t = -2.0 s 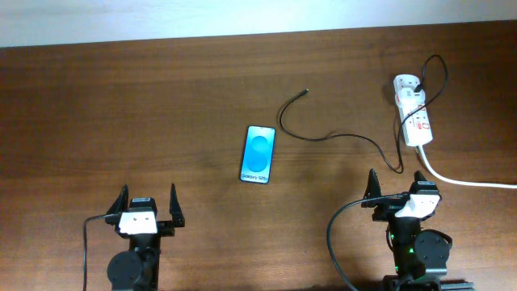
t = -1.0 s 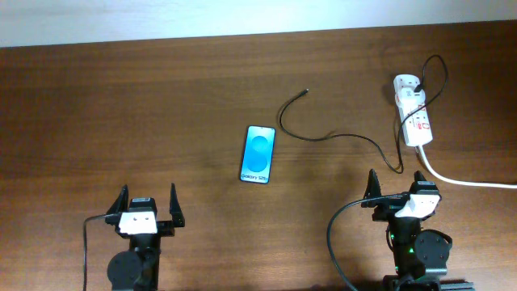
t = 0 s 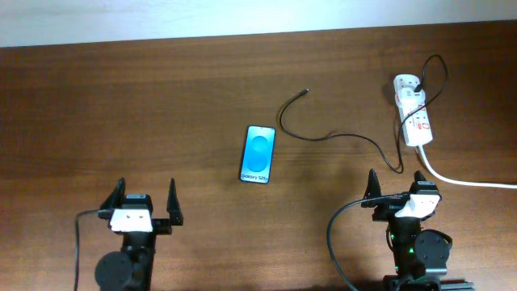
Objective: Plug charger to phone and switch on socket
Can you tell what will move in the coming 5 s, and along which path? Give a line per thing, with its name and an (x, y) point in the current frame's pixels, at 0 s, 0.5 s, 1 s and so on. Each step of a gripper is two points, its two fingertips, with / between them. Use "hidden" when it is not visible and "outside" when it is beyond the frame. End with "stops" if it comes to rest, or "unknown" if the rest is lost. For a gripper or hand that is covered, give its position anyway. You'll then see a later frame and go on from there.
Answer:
blue-screen Galaxy smartphone: (258, 154) (258, 154) (258, 154) (257, 154) (256, 154) (255, 154) (252, 153) (241, 144) (228, 138) (218, 137) (222, 135)
robot's left gripper: (124, 180)/(170, 180) (172, 120)/(213, 132) (215, 115)/(253, 123) (245, 138)/(279, 145) (242, 146)/(276, 154) (239, 141)/(272, 150) (243, 150)/(271, 157) (246, 139)/(273, 146) (206, 143)/(230, 131) (212, 142)/(233, 125) (213, 140)/(234, 123)
robot's right gripper: (373, 171)/(415, 173) (373, 171)/(415, 173) (373, 171)/(415, 173) (373, 171)/(415, 173) (373, 171)/(415, 173) (373, 171)/(415, 173) (373, 171)/(415, 173) (373, 171)/(415, 173) (373, 171)/(415, 173) (340, 186)/(364, 177) (343, 175)/(356, 185)

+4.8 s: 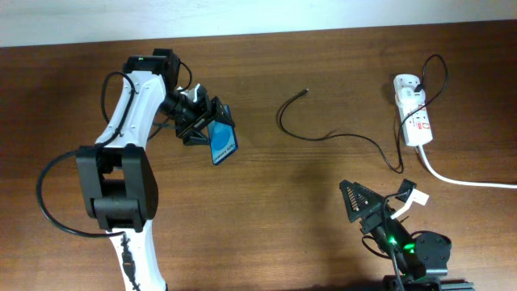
blue-screen Galaxy smartphone: (221, 135) (222, 134) (222, 133) (222, 132) (224, 132) (228, 132) (230, 130) (230, 130) (217, 149) (213, 156) (206, 152)
robot's left gripper: (213, 141)/(233, 125) (213, 139)/(234, 123) (214, 139)/(234, 123) (214, 138)/(234, 122) (214, 138)/(234, 121) (219, 139)/(240, 123) (210, 136)/(234, 117) (95, 143)/(130, 136) (173, 181)/(171, 151) (199, 166)/(199, 145) (203, 152)/(204, 143)
robot's right gripper: (344, 183)/(353, 185) (268, 158)/(293, 160) (220, 135)/(240, 139) (217, 133)/(231, 139) (216, 134)/(225, 140) (223, 138)/(227, 141) (231, 135)/(231, 136) (228, 139)/(229, 139) (220, 156)/(221, 157) (214, 162)/(214, 162) (208, 157)/(209, 157)

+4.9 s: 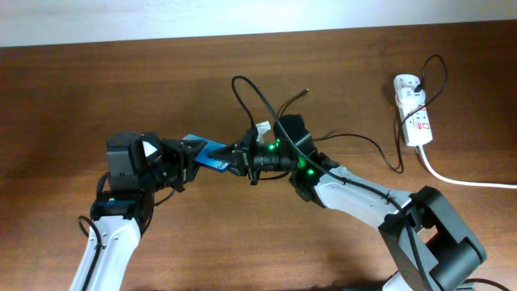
blue-screen Galaxy smartphone: (207, 153) (204, 143) (202, 134) (213, 128) (214, 129) (215, 129) (216, 129) (217, 129) (223, 121) (229, 117) (232, 117)
black charging cable: (376, 144) (376, 144) (376, 144) (376, 144) (374, 149) (372, 154) (372, 155) (371, 156) (362, 159) (354, 160) (352, 161)
robot's left gripper: (203, 153)/(204, 143) (205, 147)/(205, 146) (195, 136)/(195, 135) (215, 126)/(215, 125) (215, 126)/(215, 125) (216, 126)/(216, 126) (216, 126)/(216, 126) (219, 124)/(219, 124) (232, 118)/(232, 118) (232, 114)/(232, 113) (232, 114)/(232, 113)
robot's right gripper: (210, 158)/(210, 158) (208, 152)/(209, 155) (230, 126)/(250, 139) (285, 93)/(313, 103) (293, 125)/(295, 126) (292, 148)/(314, 152) (284, 151)/(297, 155) (292, 156)/(292, 156) (260, 189)/(260, 189) (246, 183)/(246, 183) (244, 183)/(244, 183)

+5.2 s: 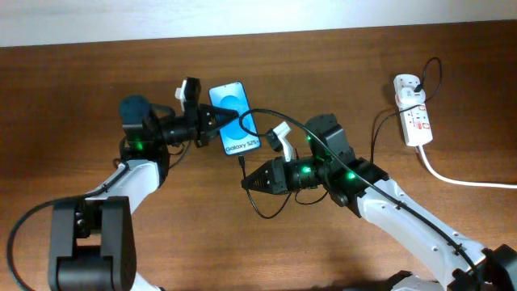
blue-screen Galaxy smartphone: (234, 118) (226, 118) (230, 120) (233, 120) (235, 123) (243, 122) (259, 115) (277, 113) (228, 111) (186, 110) (186, 111)
robot's left gripper: (237, 116)/(237, 115) (230, 115)/(230, 115) (234, 117)/(234, 117) (239, 123)/(239, 123) (240, 123)/(240, 123) (248, 126)/(248, 126) (254, 125)/(254, 125) (280, 107)/(281, 107) (189, 107)/(189, 107) stops
robot's right gripper: (243, 185)/(243, 185) (243, 186)/(243, 186) (243, 184)/(243, 184) (241, 180)/(245, 178) (251, 189)/(271, 174) (244, 174)/(245, 174) (237, 181)/(251, 174) (279, 189)/(303, 176) (236, 229)/(258, 219) (237, 236)/(250, 233) (244, 231)/(244, 231)

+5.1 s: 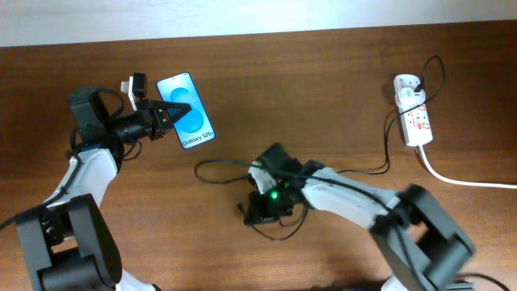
blue-screen Galaxy smartphone: (186, 111) (245, 115) (246, 111) (244, 111) (241, 110) (240, 111) (241, 110) (244, 114) (243, 118) (239, 116) (237, 116)
black charging cable: (350, 170) (346, 164) (344, 163) (343, 162) stops
robot's left gripper: (189, 108)/(189, 108) (251, 115)/(251, 115) (248, 108)/(248, 108) (248, 108)/(248, 108) (242, 106)/(242, 106) (243, 108)/(243, 108) (243, 107)/(243, 107) (249, 113)/(249, 113) (242, 113)/(242, 113) stops
robot's right gripper: (245, 225)/(246, 225) (254, 191)/(254, 191) (251, 178)/(251, 178) (244, 184)/(245, 184) (245, 181)/(245, 181) (246, 179)/(246, 179) (246, 179)/(246, 179) (245, 183)/(245, 182) (244, 184)/(247, 180) (279, 152)/(293, 149) (230, 181)/(253, 169)

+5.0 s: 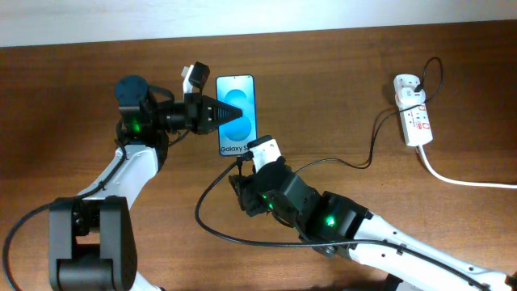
blue-screen Galaxy smartphone: (237, 116) (234, 112) (241, 108) (247, 109) (254, 112) (252, 132) (248, 137) (246, 140) stops
robot's left gripper: (240, 113)/(240, 113) (239, 109)/(239, 109) (245, 106)/(245, 106) (251, 107)/(251, 107) (256, 109)/(256, 109) (255, 129)/(255, 129) (247, 137)/(254, 134) (237, 142)/(262, 132) (189, 136)/(218, 122) (83, 107)/(138, 98) (51, 167)/(104, 141)
robot's right gripper: (230, 179)/(252, 169) (235, 165)/(235, 165) (242, 163)/(243, 163) (250, 185)/(286, 160) (292, 185)/(334, 161) (275, 180)/(317, 159) (272, 177)/(314, 156) (268, 176)/(310, 155) (284, 165)/(293, 161) (410, 146)/(410, 146) (436, 112)/(436, 112)

